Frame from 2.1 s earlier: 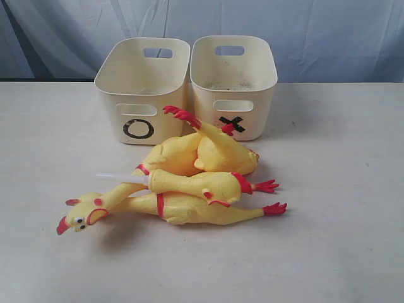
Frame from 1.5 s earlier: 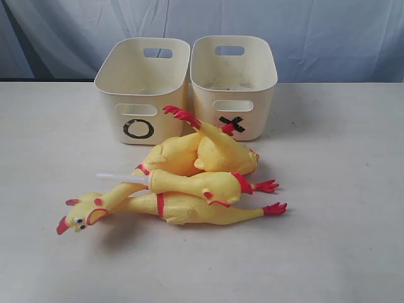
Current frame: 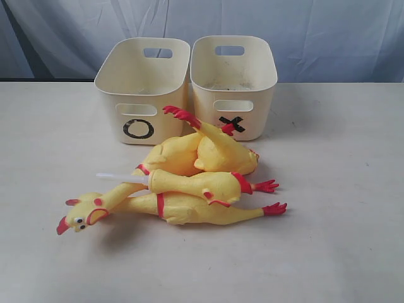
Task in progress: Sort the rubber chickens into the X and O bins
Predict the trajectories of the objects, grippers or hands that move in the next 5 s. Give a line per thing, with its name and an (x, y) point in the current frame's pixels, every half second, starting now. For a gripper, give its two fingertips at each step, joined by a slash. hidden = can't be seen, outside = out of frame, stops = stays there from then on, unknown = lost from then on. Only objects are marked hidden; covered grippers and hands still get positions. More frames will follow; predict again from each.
robot's right gripper: outside outside outside (301, 157)/(301, 157) (234, 184)/(255, 157) (225, 183)/(252, 156) (217, 188)/(246, 167) (202, 195)/(230, 172) (203, 200)/(230, 176) (209, 200)/(226, 184) (212, 199)/(224, 187)

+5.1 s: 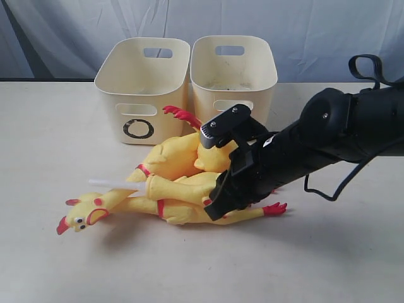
rubber chicken head with white tube: (187, 192) (179, 163) (194, 43) (231, 8) (232, 30) (242, 50) (240, 68) (238, 86) (237, 95) stops
robot's right gripper: (212, 199)/(223, 188) (210, 173)/(220, 164) (226, 72)/(239, 66) (255, 26)/(269, 23) (252, 53)/(262, 54) (250, 69)/(259, 70) (245, 69)/(264, 69) (240, 70)/(266, 70) (216, 54)/(242, 50) (210, 89)/(230, 72) (214, 147)/(224, 119)

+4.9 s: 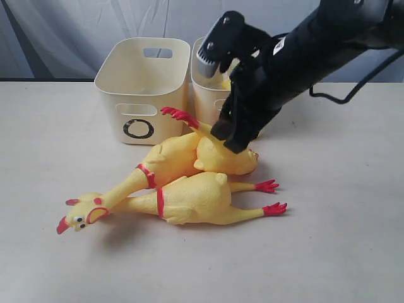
headless rubber chicken body: (220, 149) (220, 149) (220, 149) (220, 147) (217, 137) (214, 128) (210, 89) (213, 28) (217, 22) (228, 42) (236, 76)
robot's right gripper: (214, 135)/(225, 109) (210, 142)/(225, 110) (200, 147)/(217, 119) (203, 142)/(213, 127) (205, 138)/(211, 129) (205, 127)/(210, 119) (206, 69)/(213, 62) outside outside (224, 14)/(231, 10) (235, 48)/(242, 44)

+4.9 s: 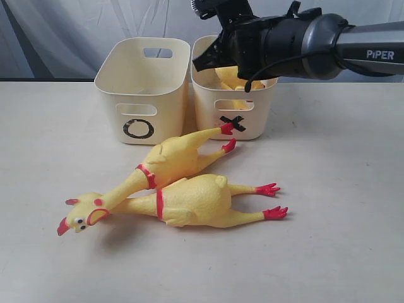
headless rubber chicken body: (236, 73) (235, 86) (230, 88) stops
robot's left gripper: outside outside outside outside outside outside outside outside outside outside (40, 70)/(45, 72)
robot's right gripper: (233, 44)/(240, 40) (234, 58)/(241, 55) (224, 67)/(248, 54) outside outside outside outside outside outside outside outside

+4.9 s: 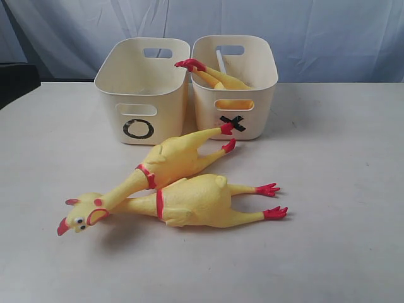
robot's left gripper: (31, 72)/(36, 74) (74, 105)/(80, 107) (121, 134)/(130, 139) (129, 142)/(139, 146) (119, 128)/(138, 135) (96, 160)/(117, 167) (103, 169)/(121, 183) (111, 170)/(134, 192) (109, 183)/(129, 205) (109, 191)/(127, 213) (112, 196)/(120, 205)

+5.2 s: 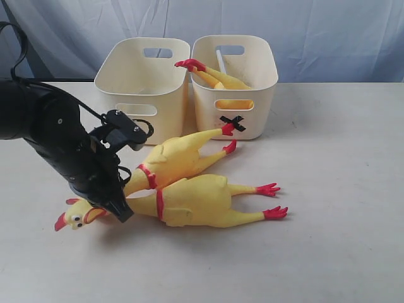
whole rubber chicken: (154, 171) (153, 158) (134, 122) (114, 84) (102, 53) (100, 46) (110, 66) (117, 70) (119, 72) (117, 78) (116, 82)
robot's left gripper: (112, 195)/(120, 204) (110, 175)/(117, 182) (85, 162)/(92, 171) (31, 59)/(43, 67) (48, 50)/(58, 57) (63, 57)/(72, 64) (73, 80)/(81, 86) (83, 78)/(91, 84) (78, 78)/(89, 86) (79, 71)/(96, 84) (89, 46)/(107, 58)

